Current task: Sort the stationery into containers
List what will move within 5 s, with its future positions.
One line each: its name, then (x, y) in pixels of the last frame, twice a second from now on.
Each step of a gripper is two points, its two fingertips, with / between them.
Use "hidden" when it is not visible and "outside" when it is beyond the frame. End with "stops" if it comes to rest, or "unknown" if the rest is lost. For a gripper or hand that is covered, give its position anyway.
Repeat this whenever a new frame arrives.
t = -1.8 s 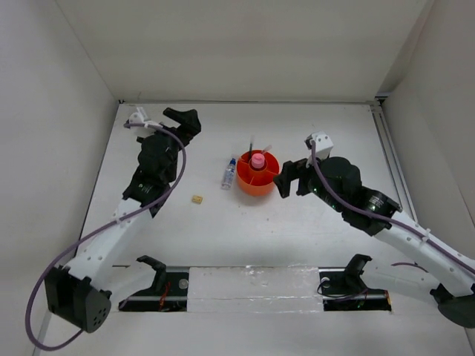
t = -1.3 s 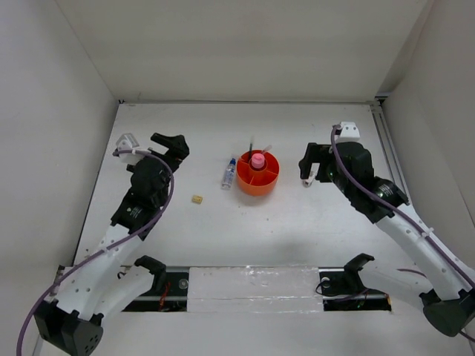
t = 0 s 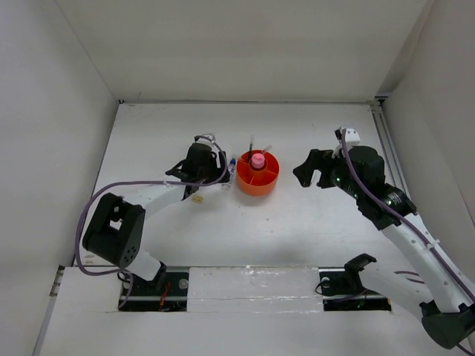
clear spray bottle with blue cap: (229, 174) (229, 174) (229, 174) (229, 174) (229, 172) (229, 171) hidden hidden (261, 152) (263, 149) (266, 145)
robot's left gripper: (210, 175)/(228, 174) (210, 180)/(228, 180) (212, 177)/(229, 178) (211, 178)/(228, 179) (213, 173)/(228, 174) (217, 173)/(225, 174) (215, 172)/(222, 172) (204, 166)/(211, 166) (229, 147)/(237, 148) (256, 163)/(263, 167) (260, 155)/(267, 159)
robot's right gripper: (294, 170)/(318, 167) (294, 170)/(317, 167) (294, 171)/(317, 167) (294, 171)/(317, 167) (294, 171)/(317, 167) (295, 171)/(318, 167) (295, 171)/(318, 167) (295, 171)/(318, 167) (281, 155)/(301, 150) (260, 139)/(281, 134) (260, 137)/(275, 135)

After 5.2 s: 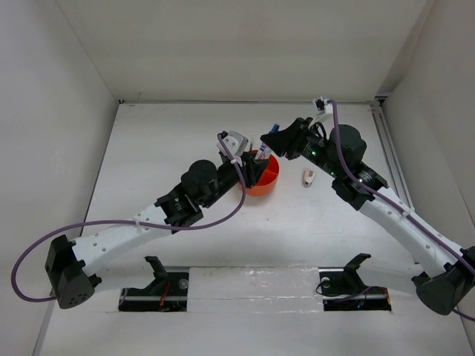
clear spray bottle with blue cap: (266, 144) (266, 144) (267, 144) (269, 143) (282, 141) (280, 150) (278, 154) (276, 157) (274, 160) (272, 165) (272, 165)
robot's left gripper: (260, 155)/(267, 159) (261, 155)/(268, 159) (254, 152)/(277, 167) (240, 156)/(268, 168) (196, 161)/(226, 153) (193, 167)/(223, 159) stops
robot's right gripper: (261, 136)/(267, 135) (261, 137)/(267, 136) (258, 138)/(264, 136) (265, 133)/(272, 132) (278, 130)/(287, 129) (276, 138)/(284, 137) (274, 140)/(282, 138) (272, 143)/(280, 141) (270, 144)/(278, 143) (266, 144)/(283, 140) (279, 134)/(303, 132)

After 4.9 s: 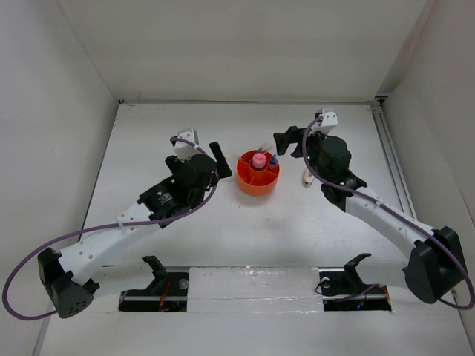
small yellow eraser: hidden (197, 200) (197, 200) (197, 200) (197, 200) hidden (223, 154) (235, 159) (245, 165) (246, 170) (247, 176)
robot's left gripper: (194, 166)/(224, 158) (177, 167)/(202, 151) (178, 187)/(198, 169) (187, 203)/(203, 186) (192, 203)/(198, 196) (195, 200)/(197, 197) (220, 148)/(223, 146) (239, 151)/(242, 150) (242, 162)/(245, 161) (243, 168)/(246, 167) (240, 170)/(248, 166)
robot's right gripper: (275, 134)/(299, 131) (293, 138)/(319, 138) (285, 149)/(309, 145) (281, 153)/(305, 147) (281, 153)/(304, 146) (282, 153)/(305, 146) (285, 152)/(308, 145) stops

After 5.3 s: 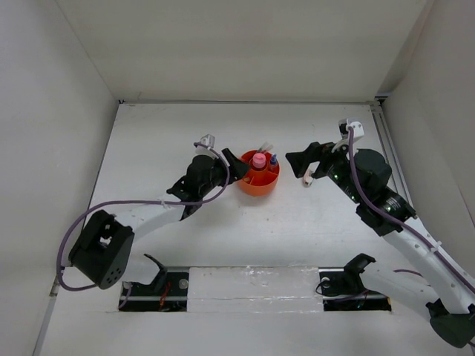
pink and white mini stapler: (309, 177) (309, 177) (309, 177) (309, 177) (309, 177) (309, 177) hidden hidden (262, 172) (251, 179) (253, 172)
robot's left gripper: (235, 170)/(248, 165) (207, 160)/(231, 152) (205, 167)/(230, 160) (209, 169)/(234, 164) (210, 169)/(235, 165) (209, 167)/(233, 163) (209, 167)/(233, 163) (215, 165)/(238, 162) (234, 159)/(253, 163) (241, 163)/(258, 169) (244, 164)/(257, 168)
robot's right gripper: (287, 153)/(311, 147) (301, 150)/(327, 155) (302, 165)/(326, 171) (303, 167)/(325, 173) (302, 175)/(320, 180) (300, 180)/(315, 183) (304, 181)/(312, 183) (299, 166)/(308, 167) (258, 184)/(264, 176) (249, 187)/(255, 179) (247, 180)/(254, 172)

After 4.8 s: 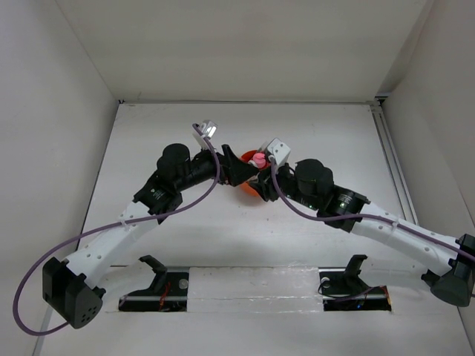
pink and white mini stapler: (253, 174) (252, 169) (258, 172) (263, 175) (267, 176) (267, 172) (269, 172) (268, 174) (264, 179) hidden (263, 180)
robot's left gripper: (242, 163)/(258, 169) (250, 165)/(254, 166) (249, 161)/(253, 162) (256, 167)/(259, 169) (265, 168)/(268, 172) (265, 167)/(269, 171) (268, 168)/(271, 171) (266, 170)/(269, 174) (261, 169)/(270, 177) (261, 163)/(281, 179) (189, 156)/(219, 146)
robot's right gripper: (248, 181)/(255, 173) (247, 180)/(254, 172) (244, 185)/(259, 167) (271, 188)/(288, 167) (268, 196)/(284, 175) (270, 197)/(286, 175) (271, 198)/(287, 176) (271, 199)/(287, 177) (271, 201)/(286, 178) (273, 195)/(292, 173) (310, 166)/(337, 161)

